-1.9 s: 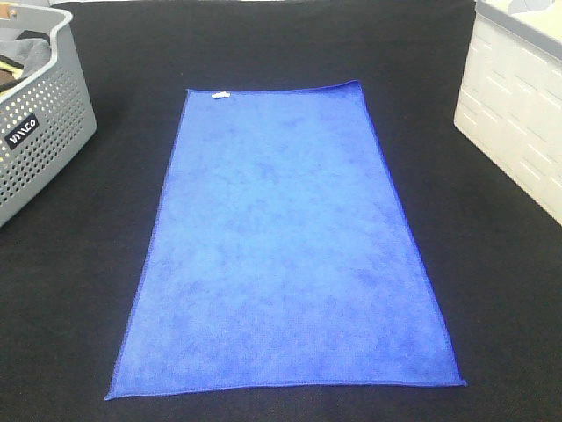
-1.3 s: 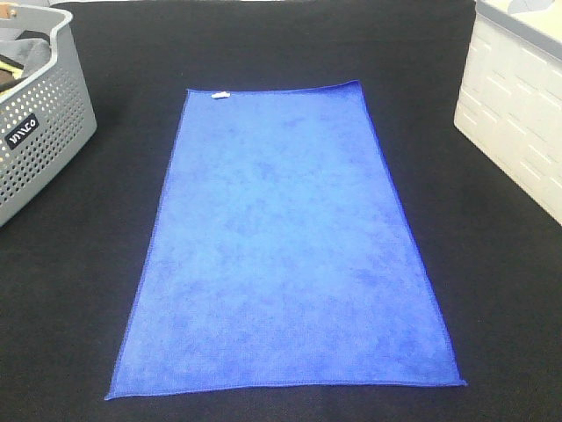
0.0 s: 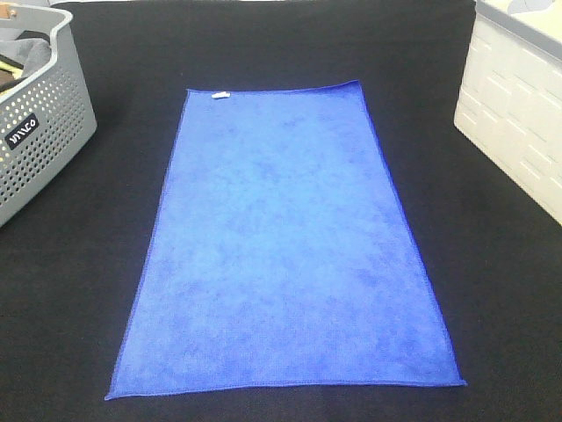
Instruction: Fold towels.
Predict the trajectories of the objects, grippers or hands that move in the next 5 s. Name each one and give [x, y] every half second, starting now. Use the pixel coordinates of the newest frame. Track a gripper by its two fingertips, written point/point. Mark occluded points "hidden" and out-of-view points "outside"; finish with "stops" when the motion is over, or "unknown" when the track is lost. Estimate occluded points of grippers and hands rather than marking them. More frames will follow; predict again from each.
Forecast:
blue towel: [281, 251] [281, 251] [281, 251] [281, 251] [281, 251] [281, 251] [281, 251] [281, 251] [280, 251] [280, 254] [277, 268]
left gripper: outside outside outside outside outside outside outside [124, 308]/[75, 332] [150, 318]/[126, 333] [167, 331]/[162, 338] [143, 356]/[138, 365]
right gripper: outside outside outside outside outside [542, 297]/[559, 313] [484, 296]/[522, 315] [429, 296]/[485, 317] [404, 314]/[432, 328] [389, 334]/[394, 342] [409, 362]/[414, 371]

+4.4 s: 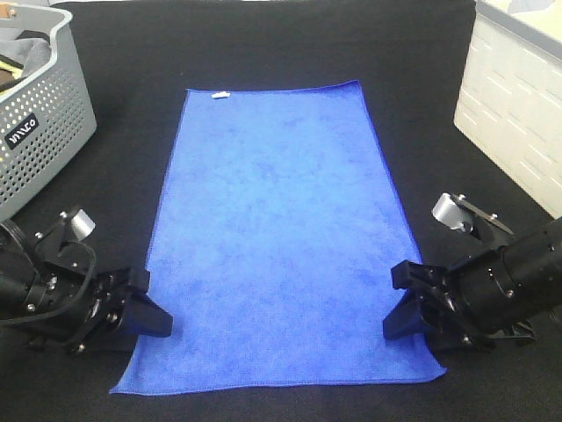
blue towel: [280, 251] [278, 265] [276, 279] [274, 276] [272, 241] [271, 205] [269, 175] [268, 164] [270, 170] stops
left gripper: [171, 326]/[167, 333] [148, 351]/[143, 360] [124, 376]/[119, 386] [115, 362]/[111, 372] [136, 268]/[132, 276] [157, 174]/[153, 179] [164, 113]/[160, 117] [170, 102]/[166, 106] [187, 103]/[152, 114] [188, 139]/[150, 153] [174, 169]/[134, 185]
right gripper: [385, 329]/[390, 336] [405, 357]/[410, 365] [425, 385]/[430, 394] [428, 370]/[433, 380] [398, 269]/[403, 276] [368, 169]/[373, 173] [357, 111]/[361, 114] [360, 113]/[364, 116] [345, 109]/[386, 116] [345, 125]/[396, 136] [357, 162]/[409, 173]

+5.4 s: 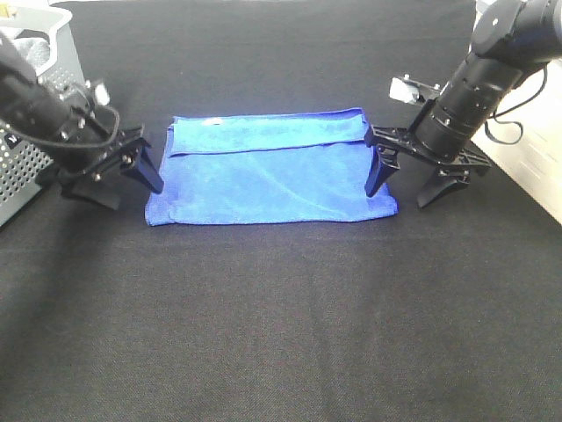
blue towel: [270, 171] [272, 171] [273, 171] [272, 175] [263, 195] [255, 212] [253, 193] stops
left gripper: [161, 191]/[118, 207] [169, 199]/[139, 210] [176, 207]/[160, 213] [172, 218]/[166, 221] [145, 228]/[139, 231] [121, 235]/[115, 238] [132, 185]/[126, 188] [153, 173]/[133, 179] [161, 178]/[120, 192] [176, 184]/[127, 197] [171, 187]/[148, 193]
right gripper: [368, 194]/[420, 206] [369, 197]/[403, 205] [369, 200]/[387, 204] [370, 205]/[377, 207] [382, 217]/[388, 219] [392, 226]/[398, 228] [377, 184]/[383, 186] [365, 176]/[382, 181] [354, 172]/[399, 183] [350, 167]/[407, 180] [350, 166]/[408, 179]

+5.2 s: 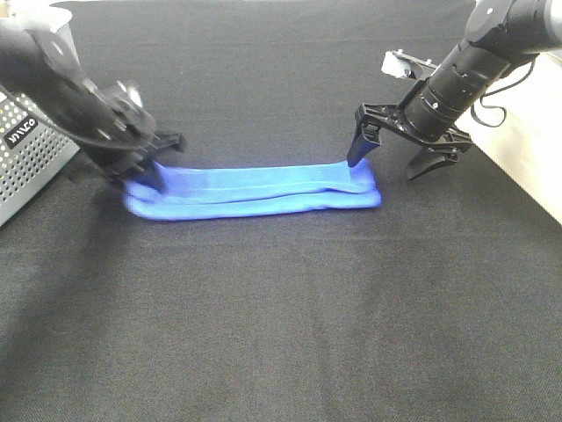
blue towel: [254, 191] [260, 188] [267, 186] [271, 187] [271, 187] [272, 188] stops
left gripper: [162, 187]/[155, 190] [223, 176]/[204, 186] [284, 166]/[253, 183] [334, 140]/[281, 165] [262, 67]/[210, 97] [211, 41]/[161, 76] [211, 45]/[160, 78] [191, 42]/[137, 66] [159, 32]/[98, 44] outside outside
right gripper: [350, 165]/[408, 178] [352, 149]/[413, 165] [355, 134]/[418, 152] [355, 122]/[419, 143] [296, 114]/[352, 148] [233, 123]/[280, 161] [272, 136]/[317, 169] [315, 128]/[367, 153] [342, 104]/[404, 127] outside outside

